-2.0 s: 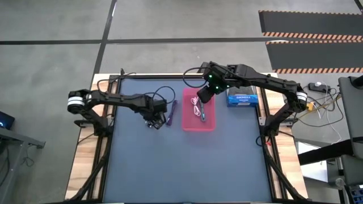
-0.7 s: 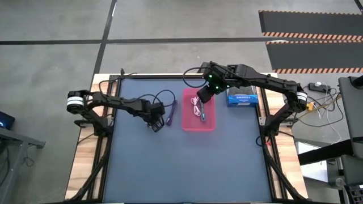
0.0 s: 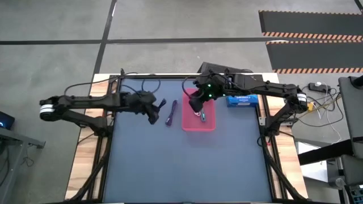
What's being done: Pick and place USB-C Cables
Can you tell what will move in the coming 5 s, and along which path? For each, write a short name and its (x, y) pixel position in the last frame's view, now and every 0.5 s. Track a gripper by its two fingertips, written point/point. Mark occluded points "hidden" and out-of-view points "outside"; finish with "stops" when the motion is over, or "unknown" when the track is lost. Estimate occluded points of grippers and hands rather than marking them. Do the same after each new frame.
black coiled USB-C cable: (159, 107) (162, 97) (160, 94) (161, 93) (164, 94) (164, 94) (164, 94) (164, 94) (166, 93) (180, 91) (199, 102)
robot's left gripper: (159, 109)/(159, 110) (164, 99)/(164, 100) (160, 95)/(160, 96) (162, 94)/(162, 95) (166, 95)/(166, 96) (166, 95)/(166, 96) (166, 95)/(166, 97) (166, 96)/(166, 97) (166, 95)/(165, 101) (163, 99)/(163, 105) (163, 99)/(163, 105)
robot's right gripper: (190, 97)/(191, 96) (175, 98)/(175, 96) (170, 95)/(171, 91) (162, 95)/(164, 88) (159, 95)/(161, 89) (160, 94)/(161, 91) (160, 93)/(161, 91) (161, 93)/(161, 92) (162, 93)/(162, 92) (177, 87)/(178, 87) (197, 100)/(198, 100)

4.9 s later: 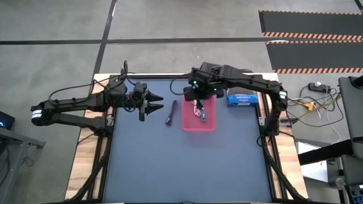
black coiled USB-C cable: (199, 101) (199, 105) (204, 106) (204, 104) (201, 101) (199, 99) (197, 101) (196, 110) (195, 117) (195, 119) (197, 121)
robot's left gripper: (163, 99)/(163, 105) (162, 99)/(162, 105) (161, 98)/(161, 104) (160, 93)/(162, 99) (167, 90)/(169, 95) (175, 82)/(176, 83) (174, 79)/(175, 80) (173, 80)/(175, 82) (173, 84)/(175, 86) (166, 82)/(167, 84) (140, 72)/(140, 74)
robot's right gripper: (196, 98)/(197, 98) (196, 103)/(197, 103) (201, 104)/(202, 104) (205, 103)/(206, 103) (194, 100)/(195, 100) (195, 93)/(196, 93) (193, 95)/(193, 94) (193, 116)/(193, 116) (194, 120)/(193, 119) (192, 120)/(192, 119) (198, 123)/(198, 122)

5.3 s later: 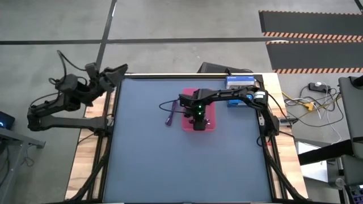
purple coiled USB-C cable: (171, 113) (171, 113) (171, 113) (171, 113) (171, 113) (171, 113) (171, 113) (171, 113) (171, 104) (172, 94) (172, 84)
robot's left gripper: (135, 67)/(136, 69) (141, 69)/(143, 71) (151, 77)/(155, 79) (160, 98)/(166, 99) (167, 111)/(173, 113) (167, 111)/(172, 113) (168, 113)/(174, 115) (167, 114)/(171, 116) (168, 115)/(168, 116) (167, 104)/(168, 105) (170, 90)/(170, 90)
robot's right gripper: (196, 123)/(196, 122) (196, 124)/(196, 121) (197, 119)/(197, 117) (194, 106)/(194, 103) (194, 103)/(195, 101) (194, 103)/(195, 101) (194, 103)/(194, 101) (194, 103)/(194, 101) (194, 103)/(194, 101) (193, 102)/(193, 100) (185, 95)/(186, 92)

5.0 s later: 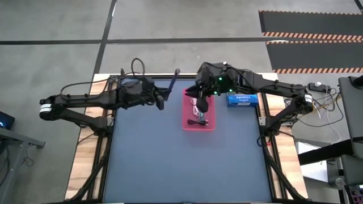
purple coiled USB-C cable: (172, 84) (173, 79) (171, 75) (172, 75) (178, 74) (181, 77) (181, 78) (182, 76) (187, 73) (194, 79) (201, 96)
robot's left gripper: (170, 90)/(170, 90) (173, 85)/(173, 85) (172, 81)/(172, 82) (173, 82)/(173, 82) (179, 81)/(179, 82) (182, 83)/(182, 84) (182, 84)/(182, 84) (182, 82)/(182, 86) (180, 89)/(181, 93) (172, 86)/(174, 91) (158, 69)/(163, 74)
robot's right gripper: (185, 95)/(186, 92) (180, 88)/(180, 85) (180, 84)/(181, 80) (179, 81)/(181, 74) (175, 80)/(177, 74) (176, 79)/(177, 74) (176, 77)/(176, 76) (176, 76)/(177, 76) (184, 72)/(184, 72) (191, 80)/(192, 80) (198, 91)/(198, 91)

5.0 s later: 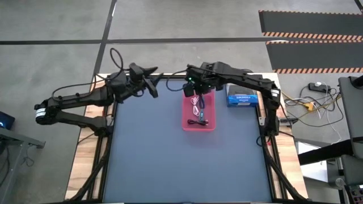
purple coiled USB-C cable: (201, 96) (202, 104) (202, 106) (201, 108) stops
robot's left gripper: (158, 69)/(163, 74) (148, 60)/(154, 65) (144, 58)/(150, 63) (144, 59)/(150, 64) (144, 59)/(150, 64) (145, 59)/(151, 64) (145, 59)/(151, 64) (145, 59)/(151, 64) (145, 60)/(151, 64) (163, 82)/(163, 88) (151, 110)/(151, 110)
robot's right gripper: (198, 91)/(198, 91) (200, 99)/(200, 98) (197, 100)/(197, 100) (200, 107)/(200, 107) (199, 105)/(200, 105) (200, 104)/(201, 104) (200, 105)/(202, 105) (199, 104)/(203, 104) (197, 95)/(199, 95) (190, 92)/(190, 91) (202, 96)/(202, 96)

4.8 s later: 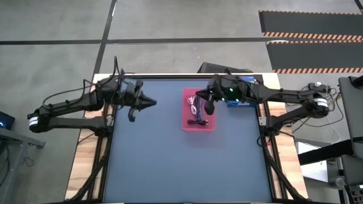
robot's left gripper: (157, 101)/(156, 102) (146, 116)/(146, 116) (140, 117)/(140, 117) stops
robot's right gripper: (194, 93)/(194, 93) (212, 99)/(212, 99) (220, 98)/(220, 98) (229, 99)/(229, 99) (235, 99)/(235, 99) (237, 100)/(237, 100) (236, 104)/(236, 104) (232, 101)/(232, 101) stops

